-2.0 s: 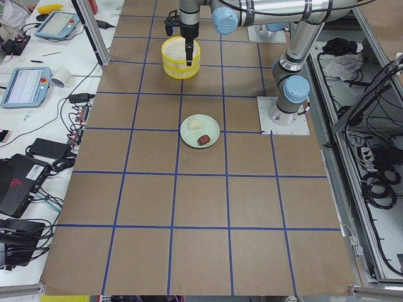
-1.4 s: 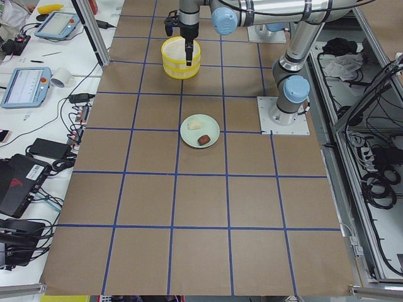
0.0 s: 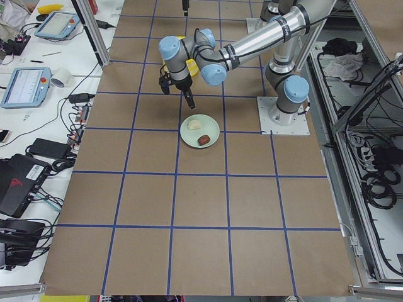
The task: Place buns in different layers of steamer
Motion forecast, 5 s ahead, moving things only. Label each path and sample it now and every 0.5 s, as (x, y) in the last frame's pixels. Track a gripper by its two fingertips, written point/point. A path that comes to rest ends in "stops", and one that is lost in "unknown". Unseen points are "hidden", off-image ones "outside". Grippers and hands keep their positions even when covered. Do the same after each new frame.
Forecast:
white bun: (195, 125) (195, 125) (195, 125) (195, 125) (195, 125) (195, 125) (192, 120) (188, 112) (184, 103) (180, 86) (178, 66)
yellow steamer layer with white liner: (181, 53) (181, 53) (181, 53) (181, 53) (180, 53) (179, 52) (180, 46) (185, 33) (190, 21) (192, 12) (193, 4)
robot's left gripper: (193, 107)/(189, 94) (195, 118)/(192, 106) (195, 124)/(191, 112) (196, 127)/(193, 116) (195, 129)/(192, 118) (195, 129)/(192, 118) (194, 127)/(194, 124) (190, 121)/(190, 120) (184, 104)/(184, 103) (180, 86)/(180, 85) (178, 66)/(178, 65)
robot's right gripper: (187, 17)/(188, 9) (183, 35)/(185, 26) (181, 40)/(184, 33) (181, 42)/(184, 37) (183, 41)/(184, 39) (183, 41)/(184, 40) (184, 40)/(184, 39) (188, 29)/(189, 29) (193, 12)/(194, 12) (194, 1)/(194, 0) outside

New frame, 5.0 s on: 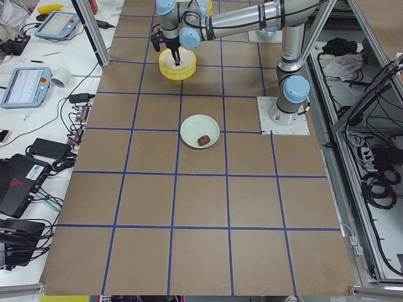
yellow steamer layer with white liner: (193, 4) (193, 7) (194, 9) (194, 9) (194, 8) hidden hidden (175, 40) (176, 45) (176, 50) (176, 53)
robot's left gripper: (178, 66)/(178, 65) (175, 56)/(175, 55) (174, 57)/(174, 56) (176, 61)/(174, 55) (176, 59)/(172, 47) (178, 65)/(174, 53) (181, 85)/(176, 74) (189, 111)/(182, 99) (196, 124)/(190, 112) (198, 131)/(192, 119) (201, 136)/(196, 126)
robot's right gripper: outside outside outside outside outside outside (186, 14)/(186, 13) (183, 31)/(184, 30) (183, 37)/(184, 36) (184, 40)/(184, 39) (183, 41)/(183, 40)

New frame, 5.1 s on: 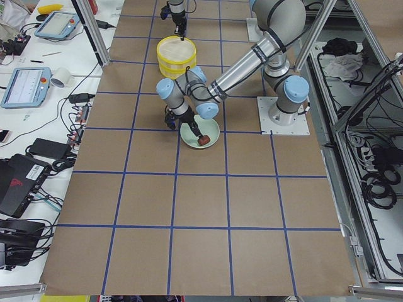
brown bun: (203, 140) (203, 140) (203, 140) (201, 136) (194, 120) (186, 103) (180, 75) (176, 63) (171, 58) stops
robot's left gripper: (202, 137)/(197, 127) (204, 139)/(200, 129) (205, 140)/(202, 135) (202, 139)/(202, 138) (196, 132)/(196, 131) (186, 105)/(186, 105) (180, 74)/(180, 73) (177, 50)/(177, 50) (171, 44)/(171, 43) (173, 48)/(171, 44) (176, 48)/(171, 37)
robot's right gripper: (183, 41)/(183, 40) (183, 41)/(183, 40) (182, 41)/(183, 40) (179, 37)/(182, 31) (175, 13)/(181, 7) outside outside stops

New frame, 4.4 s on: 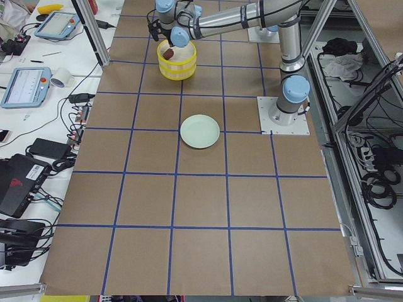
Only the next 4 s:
robot's left gripper: (172, 47)/(171, 44) (175, 49)/(170, 39) (181, 48)/(176, 37) (185, 55)/(182, 43) (193, 62)/(189, 51) (194, 60)/(190, 49) (196, 57)/(192, 46) stops

